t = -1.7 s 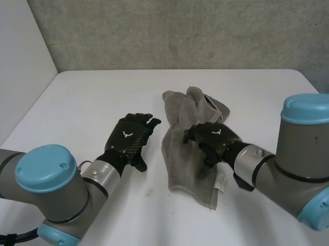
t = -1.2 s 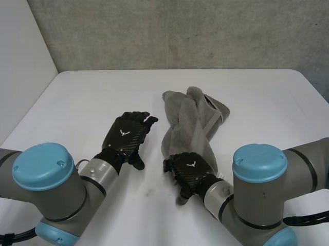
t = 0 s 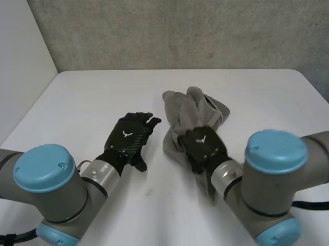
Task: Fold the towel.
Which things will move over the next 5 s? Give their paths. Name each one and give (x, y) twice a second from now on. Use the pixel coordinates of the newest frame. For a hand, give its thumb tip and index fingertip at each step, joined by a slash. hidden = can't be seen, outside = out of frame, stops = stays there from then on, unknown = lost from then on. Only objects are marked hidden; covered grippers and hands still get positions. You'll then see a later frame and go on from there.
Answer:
gray towel: (194, 133) (203, 132) (210, 130) (209, 125) (206, 128) (202, 137) (198, 145) (192, 135) (184, 111) (179, 133) (173, 54)
left robot hand: (143, 169)/(160, 120) (168, 166)/(173, 123) (183, 153)/(180, 118) (157, 102)/(160, 84) (148, 96)/(152, 79) (151, 120)/(153, 94) (154, 144)/(154, 109) (139, 125)/(142, 96) (112, 77)/(122, 63) (112, 101)/(122, 94) outside
right robot hand: (195, 169)/(181, 146) (208, 146)/(193, 122) (223, 125)/(207, 100) (246, 109)/(232, 86) (253, 108)/(239, 87) (248, 118)/(234, 98) (243, 127)/(230, 109) (254, 108)/(243, 91) (278, 69)/(269, 54) (250, 95)/(240, 84) outside

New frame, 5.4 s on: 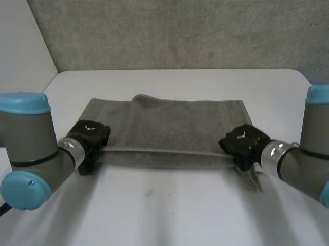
gray towel: (167, 134) (169, 133) (168, 132) (172, 139) (172, 141) (174, 141) (175, 142) (177, 142) (176, 146) (176, 146) (217, 151)
left robot hand: (96, 155)/(104, 145) (96, 156)/(104, 145) (72, 158)/(78, 146) (67, 160)/(73, 147) (62, 155)/(69, 141) (71, 145)/(78, 132) (81, 135)/(87, 122) (90, 125)/(96, 113) (82, 130)/(93, 90) (89, 153)/(102, 109) (87, 149)/(101, 104)
right robot hand: (239, 164)/(226, 151) (254, 156)/(243, 141) (257, 157)/(246, 143) (261, 180)/(259, 164) (254, 184)/(249, 172) (257, 162)/(251, 151) (260, 141)/(253, 129) (263, 119)/(254, 108) (269, 115)/(257, 75) (275, 166)/(264, 152) (328, 129)/(322, 116)

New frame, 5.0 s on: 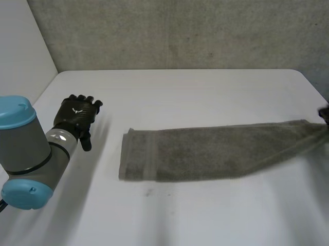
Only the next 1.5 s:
gray towel: (217, 151) (187, 151) (173, 152) (159, 151)
left robot hand: (87, 149)/(101, 104) (89, 148)/(102, 102) (95, 147)/(109, 100) (96, 137)/(108, 87)
right robot hand: (328, 129)/(322, 116) (193, 155)/(181, 139) (192, 172)/(179, 156) (167, 173)/(154, 158)

